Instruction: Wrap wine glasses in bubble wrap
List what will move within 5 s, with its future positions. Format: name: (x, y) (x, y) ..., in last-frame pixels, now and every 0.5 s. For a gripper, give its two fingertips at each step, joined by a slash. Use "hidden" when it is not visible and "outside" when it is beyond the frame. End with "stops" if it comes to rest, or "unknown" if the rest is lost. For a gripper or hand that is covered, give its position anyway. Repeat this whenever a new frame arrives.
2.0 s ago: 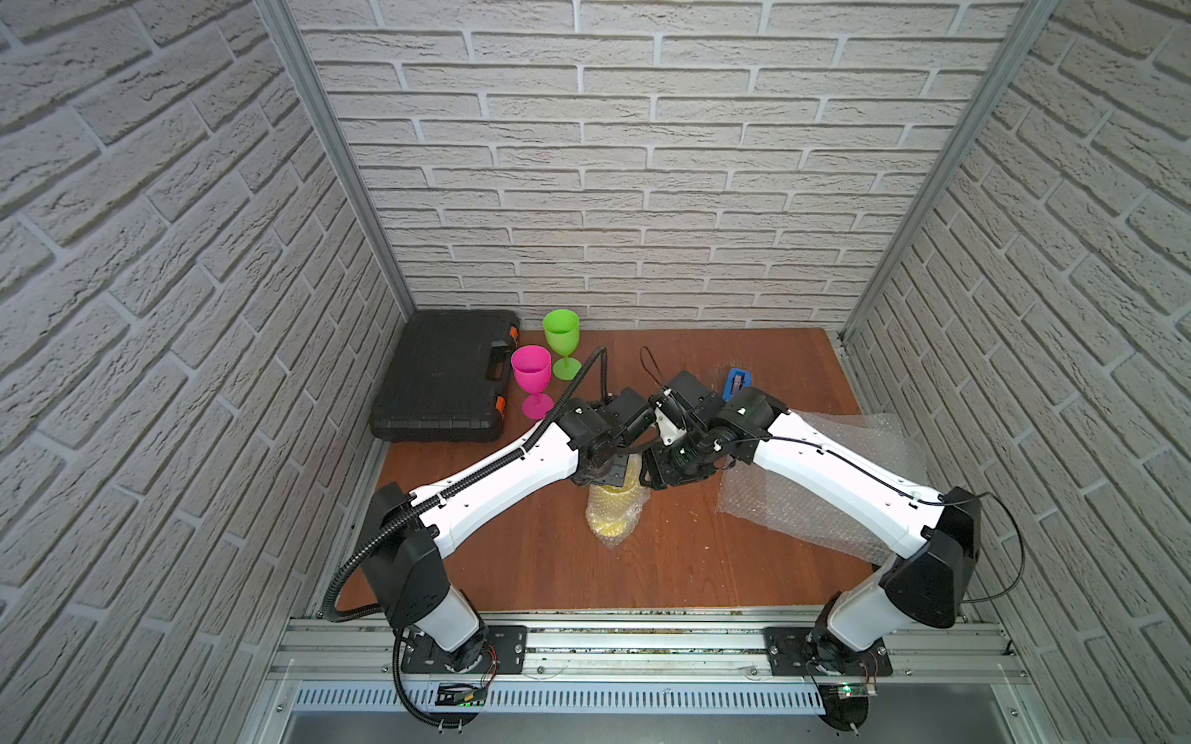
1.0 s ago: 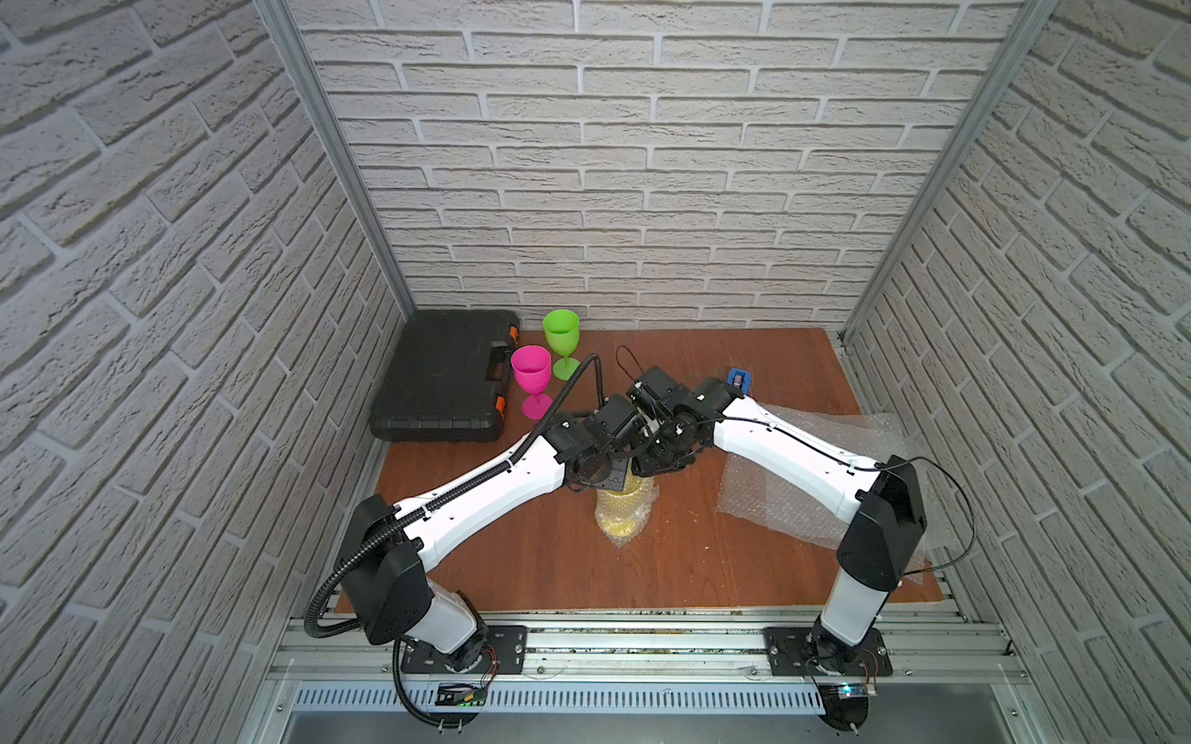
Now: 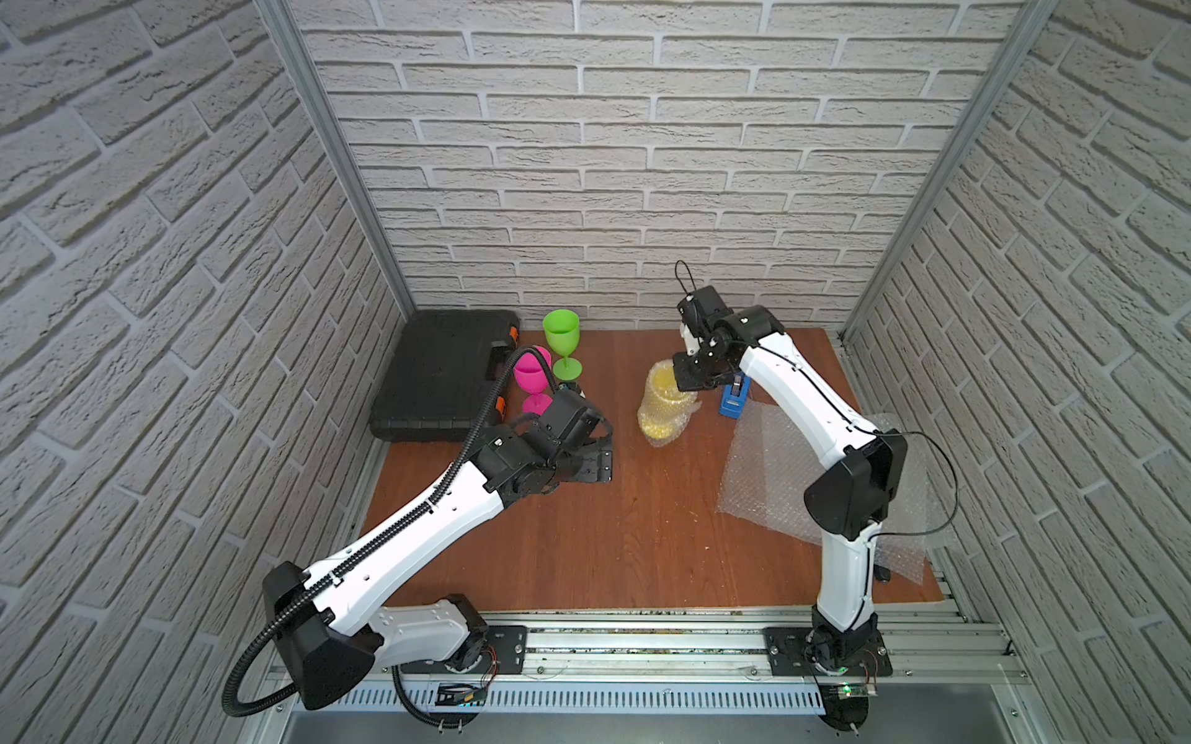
yellow wine glass in bubble wrap: (666, 404) (694, 363) (698, 353) stops
clear bubble wrap sheet: (824, 482) (824, 482) (824, 482) (824, 482) (824, 482) (824, 482) (823, 483) (817, 488) (742, 502) (663, 515) (659, 515)
robot's left gripper: (562, 455)/(608, 456) (575, 471)/(617, 470) (579, 476)/(620, 475) (576, 471)/(617, 469) (576, 463)/(614, 462) (575, 471)/(613, 470) (574, 470)/(611, 469) (554, 455)/(590, 452) (499, 452)/(537, 444) (478, 471)/(514, 457) (528, 482)/(559, 473)
robot's right gripper: (689, 383)/(692, 383) (726, 347)/(729, 347) (713, 335)/(726, 337) (714, 307)/(731, 310) (747, 361)/(767, 362) (733, 463)/(754, 465) (729, 471)/(736, 471) (736, 466)/(736, 466) (636, 495)/(637, 495) (570, 514)/(582, 511) (625, 480)/(647, 478)

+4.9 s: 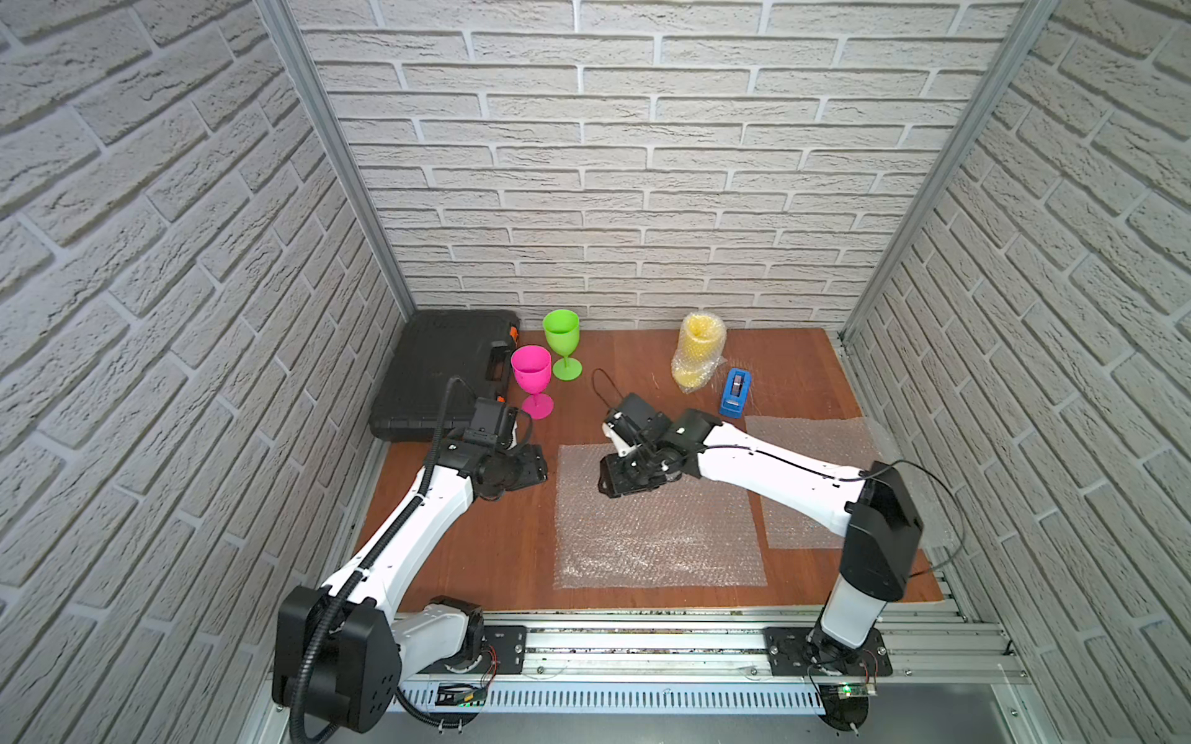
robot's left gripper: (515, 479)/(547, 469) (573, 502)/(602, 497) (571, 513)/(600, 508) (556, 507)/(587, 502) (533, 504)/(561, 497) (539, 504)/(554, 500) (541, 490)/(553, 487) (505, 465)/(533, 458) (453, 469)/(504, 457) (434, 471)/(489, 464) (432, 472)/(487, 465)
robot's right gripper: (601, 486)/(623, 483) (704, 476)/(728, 482) (730, 481)/(760, 494) (736, 475)/(765, 486) (700, 487)/(719, 494) (697, 481)/(715, 486) (701, 476)/(718, 480) (660, 453)/(691, 448) (581, 415)/(605, 393) (534, 394)/(560, 370) (519, 381)/(547, 358)

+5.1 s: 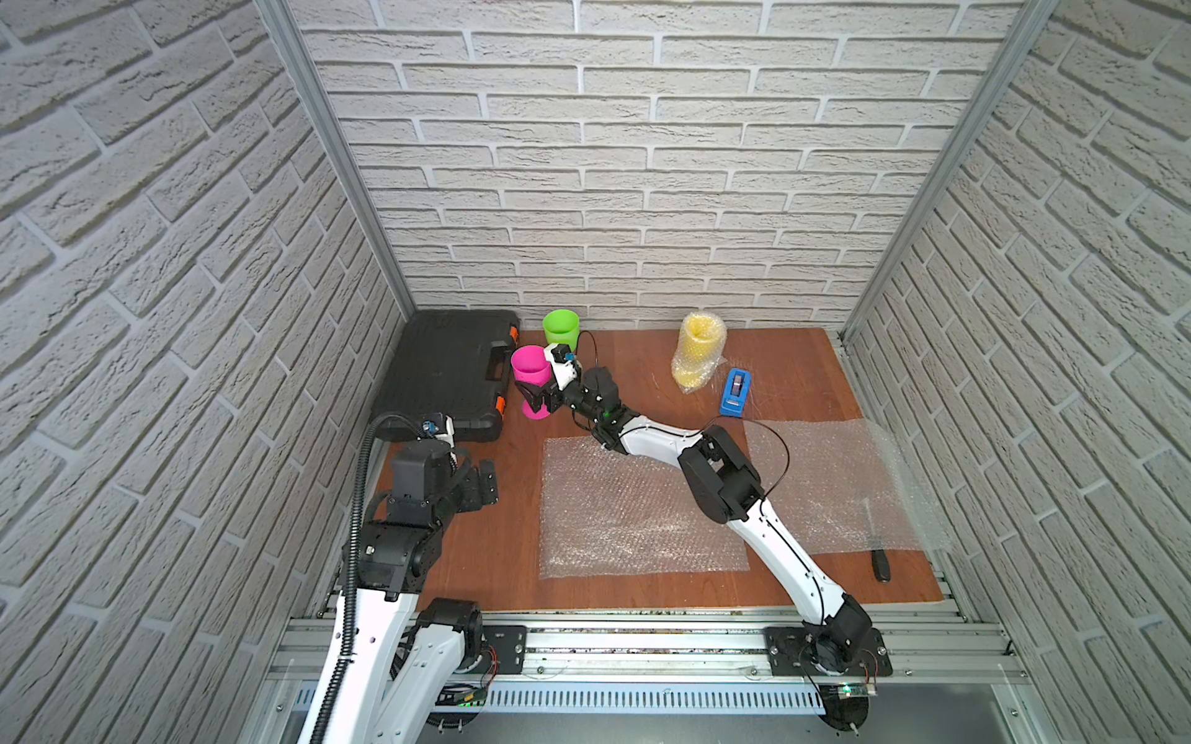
pink wine glass: (532, 379) (533, 379) (540, 383) (573, 399) (594, 433) (597, 486) (597, 503) (602, 502) (605, 510) (603, 508) (613, 504)
robot's left gripper: (431, 472)/(487, 465) (432, 472)/(488, 465) (433, 472)/(488, 465) (475, 480)/(517, 471) (519, 518)/(549, 511) (531, 521)/(550, 517) (553, 511)/(554, 511) (553, 508)/(554, 508) (552, 507)/(553, 507) (552, 500)/(553, 500) (557, 487)/(558, 487)
robot's right gripper: (516, 381)/(544, 358) (515, 383)/(537, 366) (518, 380)/(540, 362) (547, 374)/(570, 358) (578, 437)/(604, 436) (575, 480)/(603, 485) (574, 495)/(602, 500) (578, 486)/(607, 491) (583, 499)/(613, 505) (586, 480)/(623, 487) (636, 502)/(648, 504)

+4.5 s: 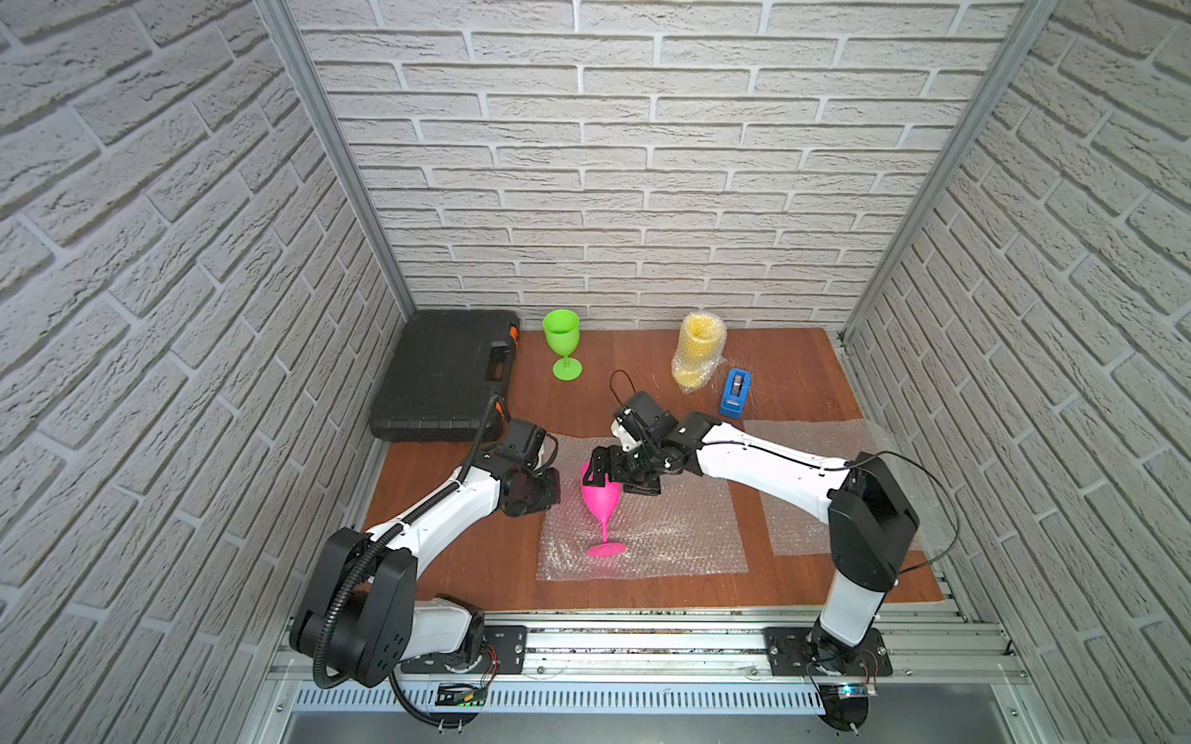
clear bubble wrap sheet: (642, 508) (651, 509) (661, 509) (664, 506) (664, 502) (661, 504) (661, 504) (666, 506) (671, 507) (666, 505) (657, 503)
pink wine glass: (603, 508) (613, 504) (623, 501) (626, 500) (629, 503) (629, 506) (630, 506) (638, 507) (645, 508) (642, 509) (630, 512)
robot's left gripper: (552, 500)/(553, 500) (557, 487)/(558, 487) (603, 472)/(603, 472) (643, 474)/(644, 474) (649, 483)/(649, 483) (649, 487)/(650, 487) (650, 486)/(651, 486) (623, 469)/(656, 465) (620, 473)/(664, 477) (625, 477)/(662, 479) (616, 482)/(644, 476)
robot's right gripper: (586, 480)/(623, 487) (636, 502)/(648, 504) (636, 507)/(643, 509) (638, 508)/(644, 509) (655, 476)/(670, 482) (646, 475)/(656, 480) (646, 469)/(649, 471) (664, 476)/(664, 476) (674, 481)/(674, 481) (674, 475)/(684, 478) (666, 492)/(673, 494)

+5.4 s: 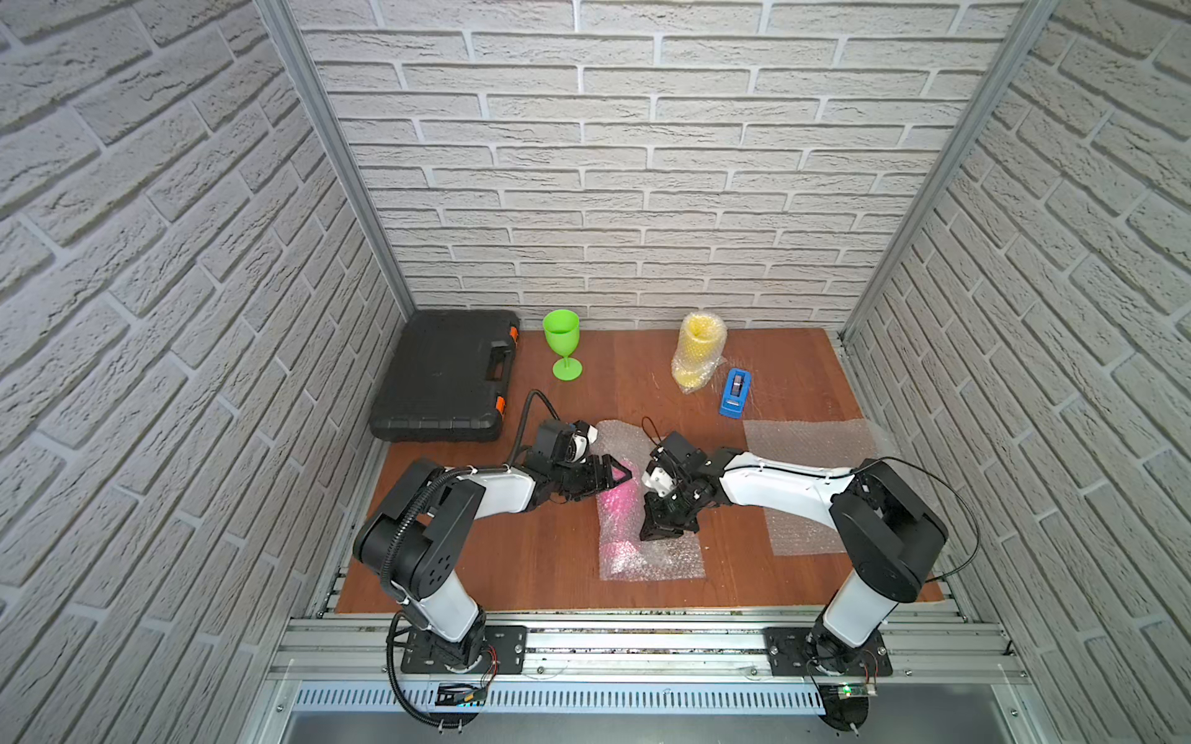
robot's right gripper: (641, 538)/(645, 539) (634, 560)/(644, 562) (655, 507)/(660, 509) (634, 487)/(636, 488) (642, 498)/(645, 499) (651, 538)/(655, 540) (631, 543)/(635, 544) (628, 565)/(631, 566) (669, 544)/(679, 546) (641, 518)/(650, 522) (652, 524)/(652, 524)

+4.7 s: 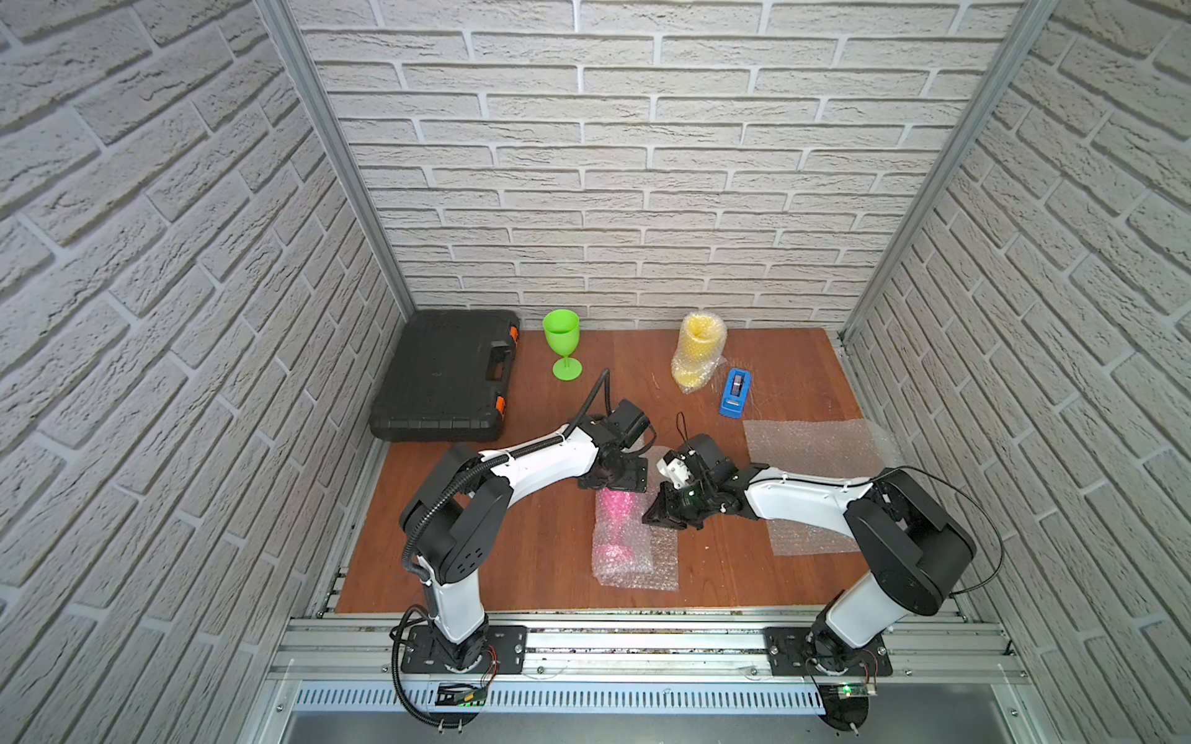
clear bubble wrap sheet: (636, 513) (645, 511) (653, 510) (662, 509) (664, 510) (659, 508) (643, 505) (639, 504) (634, 503) (628, 502) (623, 502)
pink wine glass: (618, 515) (631, 514) (644, 513) (657, 514) (661, 515) (653, 515) (639, 514) (635, 512) (632, 513) (626, 512) (622, 511)
robot's left gripper: (598, 481)/(638, 483) (589, 460)/(633, 461) (603, 485)/(641, 480) (630, 480)/(668, 478) (641, 482)/(682, 485) (638, 482)/(672, 482) (622, 481)/(648, 475) (622, 480)/(647, 474) (612, 481)/(642, 474) (607, 480)/(635, 473) (606, 481)/(628, 472)
robot's right gripper: (644, 520)/(646, 521) (655, 526)/(655, 526) (659, 525)/(659, 525) (694, 505)/(706, 510) (704, 504)/(718, 510) (701, 503)/(716, 510) (659, 529)/(683, 541) (639, 537)/(653, 546) (654, 532)/(654, 532) (637, 537)/(658, 544) (629, 536)/(641, 544)

